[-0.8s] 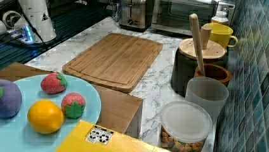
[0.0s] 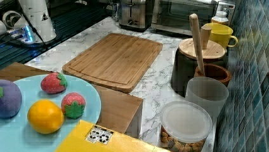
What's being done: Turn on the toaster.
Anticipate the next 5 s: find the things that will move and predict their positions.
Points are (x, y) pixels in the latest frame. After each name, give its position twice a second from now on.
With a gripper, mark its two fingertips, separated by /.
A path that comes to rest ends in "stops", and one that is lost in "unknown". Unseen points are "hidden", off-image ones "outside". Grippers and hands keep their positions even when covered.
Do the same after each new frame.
toaster lever: (130, 5) (130, 5) (130, 5) (130, 5) (130, 5) (130, 5) (130, 5) (130, 5) (130, 5) (130, 9) (130, 12)
robot gripper: outside outside outside outside outside outside outside outside (129, 4)/(132, 4) (129, 7)/(132, 8) (129, 10)/(132, 11)

